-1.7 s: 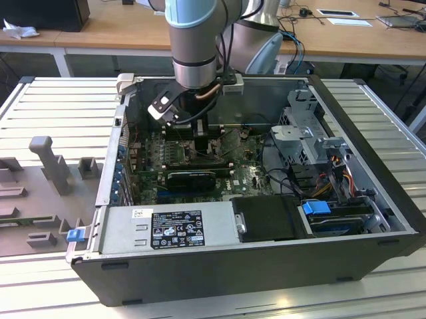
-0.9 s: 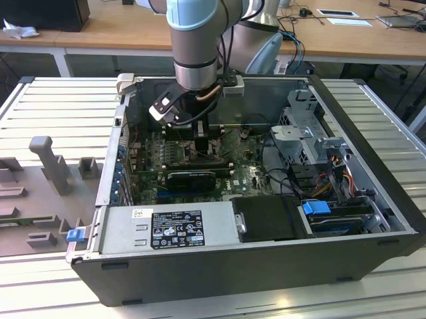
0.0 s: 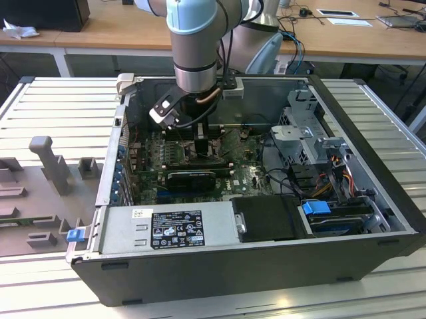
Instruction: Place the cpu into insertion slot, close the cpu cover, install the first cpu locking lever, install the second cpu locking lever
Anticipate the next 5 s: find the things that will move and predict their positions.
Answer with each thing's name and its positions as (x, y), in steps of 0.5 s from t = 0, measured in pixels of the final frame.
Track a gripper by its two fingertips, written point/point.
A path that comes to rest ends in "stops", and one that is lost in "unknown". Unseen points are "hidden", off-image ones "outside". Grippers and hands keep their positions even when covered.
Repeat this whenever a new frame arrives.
gripper: (202, 159)/(202, 146) (203, 159)/(202, 144) (203, 154)/(202, 144) (203, 146)/(203, 146) (205, 146)/(205, 146) (205, 145)/(205, 145) stops

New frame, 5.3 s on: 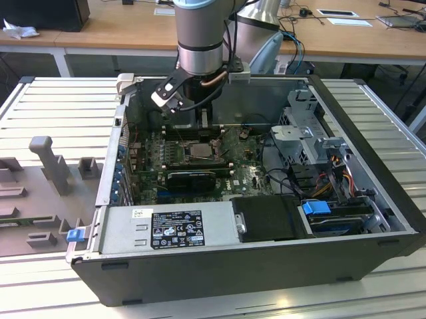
gripper: (205, 142)/(205, 142) (205, 142)/(205, 142) (205, 141)/(205, 141) (205, 140)/(205, 140) (205, 138)/(205, 138) (205, 137)/(205, 136) (206, 134)/(206, 134) (206, 132)/(206, 132) (207, 131)/(207, 131) (207, 130)/(207, 129) (211, 129)/(211, 129)

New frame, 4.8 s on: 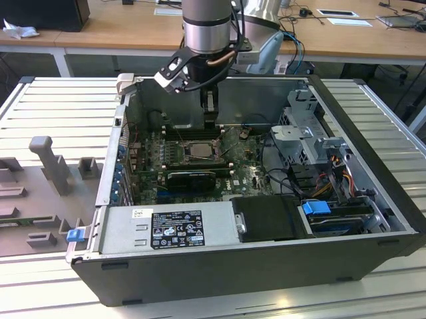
gripper: (209, 129)/(209, 129) (212, 129)/(212, 129) (213, 129)/(213, 129) (214, 129)/(214, 129) (215, 129)/(215, 129) (216, 129)/(216, 129) (220, 129)/(220, 128) (226, 129)/(226, 128) (229, 129)/(229, 128) (231, 128)/(231, 128) (234, 129)/(234, 128)

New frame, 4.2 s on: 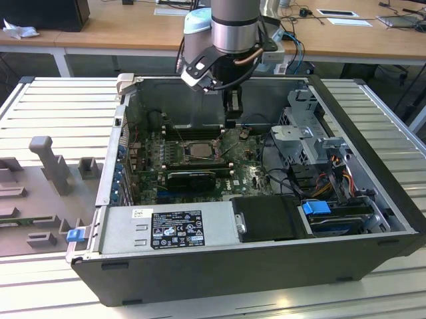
gripper: (230, 129)/(230, 128) (232, 128)/(232, 128) (234, 129)/(234, 129) (237, 130)/(237, 129) (242, 132)/(241, 132) (245, 135)/(245, 135) (244, 137)/(244, 136) (242, 137)/(242, 137) stops

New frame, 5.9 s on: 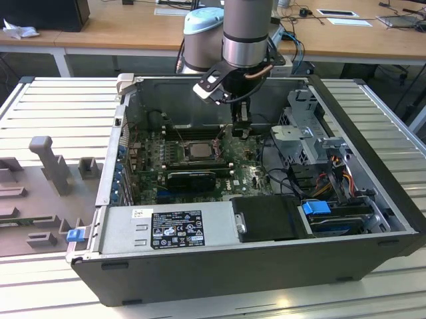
metal cpu socket cover: (222, 140) (222, 140) (220, 139) (219, 139) (218, 139) (217, 139) (212, 142) (203, 149) stops
gripper: (237, 137)/(237, 137) (236, 137)/(236, 137) (234, 137)/(234, 137) (232, 137)/(232, 137) (230, 137)/(230, 137) (228, 137)/(228, 137) (225, 137)/(225, 137) (223, 137)/(223, 137) (220, 138)/(220, 138) (218, 141)/(218, 141) (211, 143)/(211, 142)

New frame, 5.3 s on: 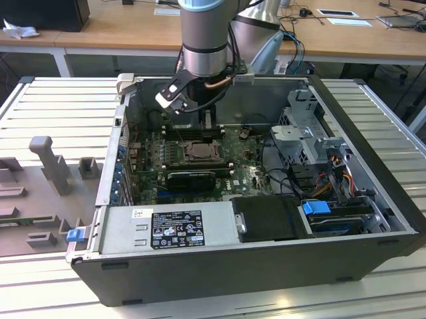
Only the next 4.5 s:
gripper: (207, 143)/(207, 143) (205, 143)/(205, 143) (202, 143)/(202, 143) (201, 142)/(201, 142) (201, 141)/(201, 141) (202, 139)/(202, 139) (202, 136)/(202, 136) (202, 133)/(202, 133) (202, 130)/(202, 130) (202, 126)/(202, 126)

